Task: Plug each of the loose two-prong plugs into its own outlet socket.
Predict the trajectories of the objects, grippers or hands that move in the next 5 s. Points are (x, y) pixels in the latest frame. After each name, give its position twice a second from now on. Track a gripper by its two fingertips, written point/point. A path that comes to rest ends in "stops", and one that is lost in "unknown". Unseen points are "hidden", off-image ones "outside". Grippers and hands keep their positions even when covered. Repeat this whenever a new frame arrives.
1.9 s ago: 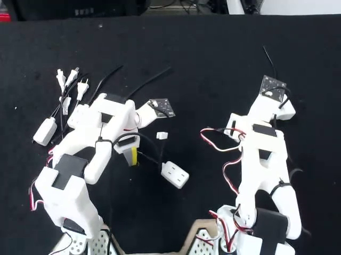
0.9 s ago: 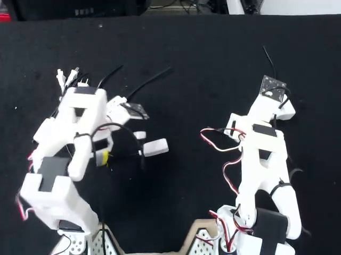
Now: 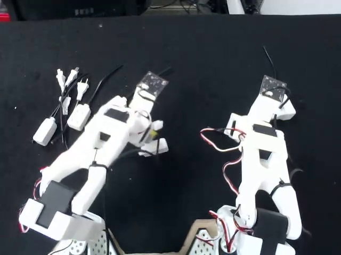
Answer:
white outlet socket with black cord: (155, 147) (155, 147) (155, 149) (157, 162) stops
white two-prong plug with black cord: (61, 79) (61, 79) (61, 79) (61, 79) (61, 79) (61, 79) (59, 80) (45, 71) hidden hidden (170, 151)
left gripper: (151, 135)/(157, 134) (144, 131)/(149, 131) (151, 138)/(157, 137) (126, 120)/(132, 120) (56, 83)/(64, 83) (54, 66)/(63, 63) (56, 75)/(63, 72) (44, 61)/(50, 58) (29, 44)/(36, 40) (91, 80)/(98, 79) (155, 126)/(162, 126)

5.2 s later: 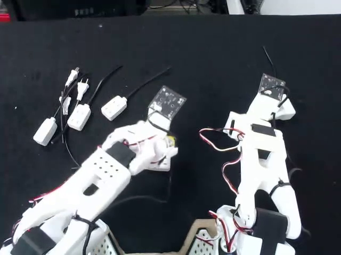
white two-prong plug with black cord: (170, 151) (180, 156) (180, 157) (180, 157) (177, 162) (187, 152) (200, 137) (184, 145) (182, 143) (180, 142) hidden
left gripper: (168, 138)/(175, 139) (173, 140)/(192, 147) (117, 123)/(135, 124) (107, 122)/(126, 123) stops
right gripper: (251, 128)/(259, 130) (251, 128)/(259, 130) (227, 136)/(241, 137) (192, 149)/(210, 149) (178, 157)/(190, 158) (187, 148)/(196, 148) (200, 135)/(207, 134) (183, 143)/(190, 141) (180, 142)/(188, 140) (178, 141)/(185, 138) (184, 142)/(190, 138)

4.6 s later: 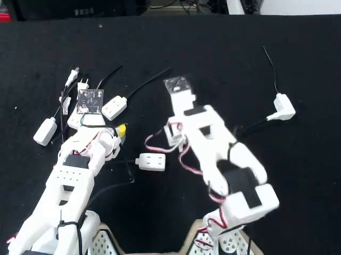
white two-prong plug with black cord: (180, 141) hidden (191, 141) (185, 142) hidden hidden (142, 143) (142, 147) hidden hidden hidden
left gripper: (108, 123)/(127, 124) (108, 123)/(127, 124) (108, 123)/(127, 124) (107, 124)/(126, 126) (102, 126)/(124, 126) (106, 129)/(128, 130) (111, 131)/(133, 133) (105, 128)/(129, 128) (107, 128)/(130, 129) (113, 130)/(136, 132) (108, 129)/(131, 130)
right gripper: (177, 140)/(185, 138) (186, 143)/(191, 137) (191, 145)/(195, 139) (186, 146)/(191, 140) (160, 151)/(165, 145) (142, 150)/(147, 144) (142, 149)/(147, 143) (142, 153)/(148, 147) (140, 156)/(145, 150) (140, 156)/(146, 150) (160, 153)/(166, 149)

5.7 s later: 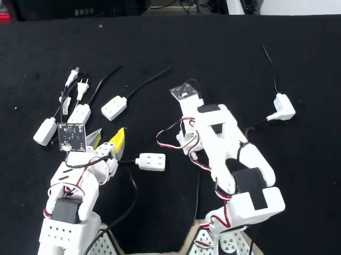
white two-prong plug with black cord: (191, 151) hidden hidden hidden hidden hidden hidden hidden hidden (171, 157) (168, 153)
left gripper: (102, 129)/(125, 127) (102, 129)/(125, 128) (102, 129)/(125, 128) (102, 129)/(125, 128) (105, 127)/(127, 132) (108, 128)/(130, 135) (107, 128)/(129, 133) (101, 128)/(124, 128) (89, 127)/(111, 124) (91, 128)/(113, 125) (94, 129)/(116, 126)
right gripper: (188, 150)/(194, 147) (168, 151)/(175, 146) (149, 151)/(155, 146) (129, 151)/(135, 145) (127, 148)/(132, 142) (127, 148)/(132, 142) (138, 146)/(144, 140) (151, 148)/(156, 142) (159, 164)/(164, 158) (168, 160)/(174, 155) (165, 153)/(171, 149)

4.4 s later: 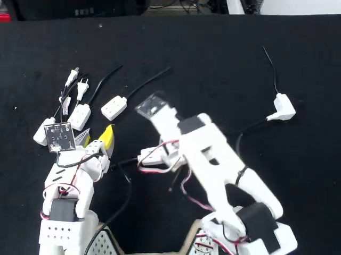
white two-prong plug with black cord: (172, 158) (168, 153) (165, 149) (164, 148) (163, 148) (163, 150) (163, 149) (163, 150) stops
left gripper: (90, 128)/(112, 124) (93, 129)/(115, 126) (97, 129)/(119, 127) (97, 130)/(119, 127) (97, 130)/(119, 128) (97, 130)/(119, 130) (97, 130)/(119, 131) (97, 130)/(119, 131) (97, 130)/(119, 131) (94, 129)/(115, 128) (91, 129)/(112, 126)
right gripper: (169, 161)/(175, 156) (165, 154)/(172, 150) (162, 147)/(169, 145) (160, 146)/(167, 144) (159, 146)/(166, 143) (159, 147)/(167, 145) (159, 147)/(166, 145) (159, 148)/(166, 146) stops

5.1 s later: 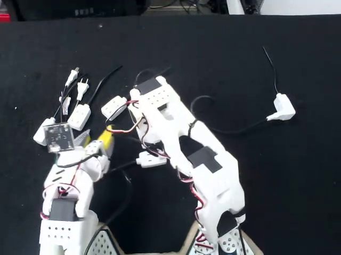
left gripper: (90, 129)/(111, 125) (63, 127)/(82, 118) (52, 126)/(70, 115) (52, 126)/(70, 115) (52, 126)/(70, 115) (52, 126)/(70, 115) (52, 126)/(71, 115) (53, 125)/(71, 115) (53, 125)/(72, 115) (54, 124)/(73, 115) (55, 123)/(74, 114)
right gripper: (157, 150)/(165, 148) (156, 150)/(160, 143) (155, 155)/(157, 143) (153, 163)/(154, 146) (151, 169)/(151, 148) (149, 168)/(149, 150) (165, 156)/(165, 142) (203, 138)/(210, 130) (242, 119)/(255, 118) (251, 105)/(268, 108) (240, 95)/(259, 98)

